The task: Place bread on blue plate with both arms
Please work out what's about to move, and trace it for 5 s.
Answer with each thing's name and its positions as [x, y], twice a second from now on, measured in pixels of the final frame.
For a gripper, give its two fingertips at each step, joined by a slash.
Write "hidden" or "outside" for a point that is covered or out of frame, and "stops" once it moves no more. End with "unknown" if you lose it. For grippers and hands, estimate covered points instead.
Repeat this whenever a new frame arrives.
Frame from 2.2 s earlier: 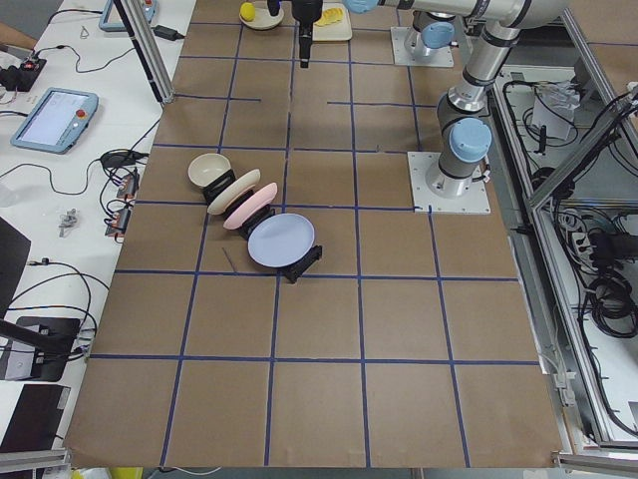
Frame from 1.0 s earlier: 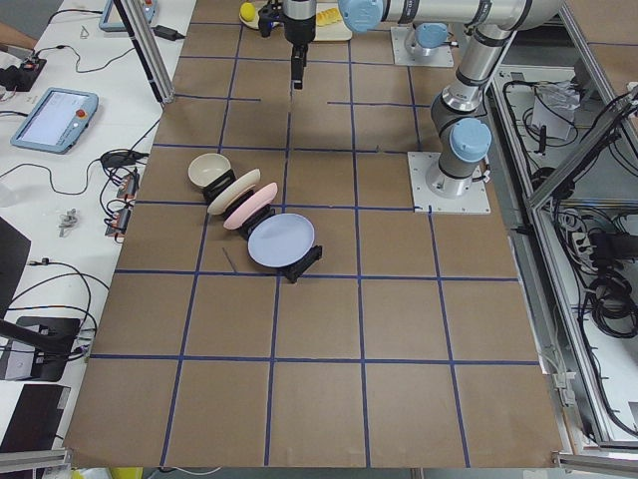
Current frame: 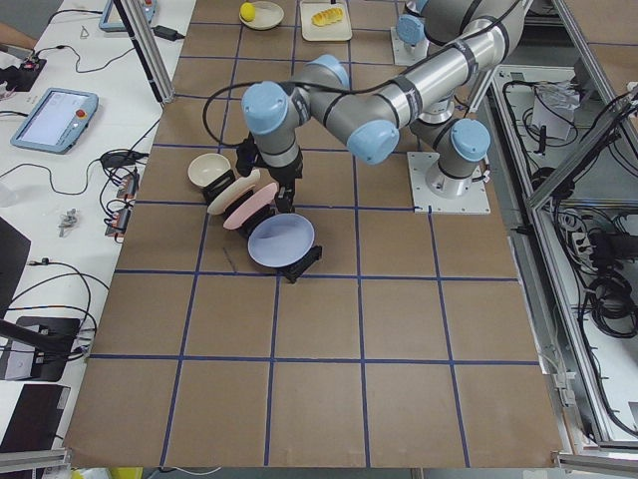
blue plate: [281, 241] [281, 241] [281, 241] [281, 241] [281, 241] [286, 233] [299, 214] [311, 193] [304, 138] [296, 97] [288, 82]
left gripper: [284, 213]/[287, 210] [271, 234]/[274, 229] [257, 255]/[260, 248] [254, 260]/[257, 254] [255, 259]/[257, 254] [261, 251]/[263, 247] [275, 234]/[277, 230] [289, 214]/[290, 211] [283, 159]/[283, 155] [278, 115]/[278, 111] [274, 96]/[274, 92]

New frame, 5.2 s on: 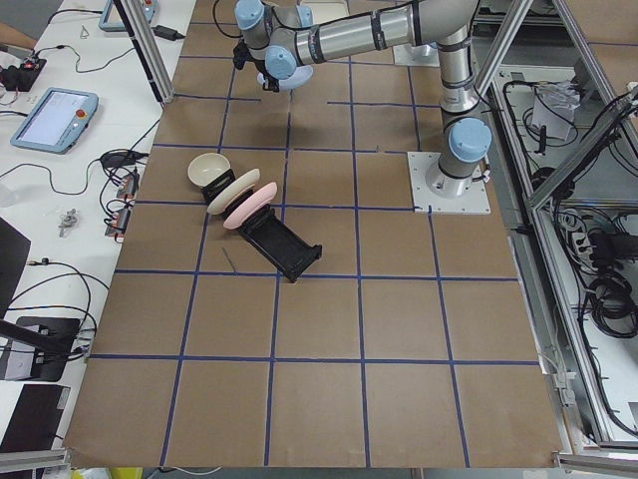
blue plate: [285, 76] [283, 85] [282, 95] stops
yellow bread: hidden hidden [292, 16] [290, 40] [288, 65] [288, 79] [287, 92] [284, 96] stops
left gripper: [273, 89]/[273, 85] [271, 97]/[271, 93] [264, 103]/[266, 98] [265, 98]/[266, 93] [273, 91]/[273, 87] [285, 87]/[285, 83] [294, 83]/[294, 79] stops
right gripper: outside outside [295, 20]/[294, 13] [293, 44]/[291, 37] [292, 68]/[289, 61] [292, 82]/[288, 75] [293, 93]/[288, 87] [290, 95]/[285, 89] [291, 91]/[284, 83] [291, 86]/[282, 77] [292, 73]/[284, 65]

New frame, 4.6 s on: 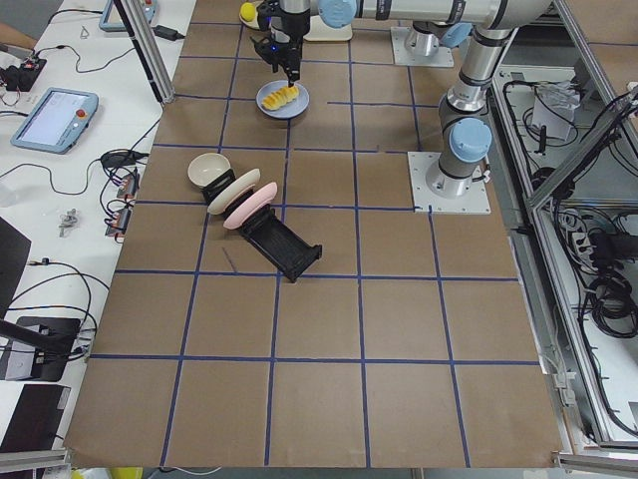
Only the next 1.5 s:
right gripper: [291, 85]/[282, 76] [293, 70]/[285, 62] [294, 55]/[288, 48] [295, 46]/[290, 40]

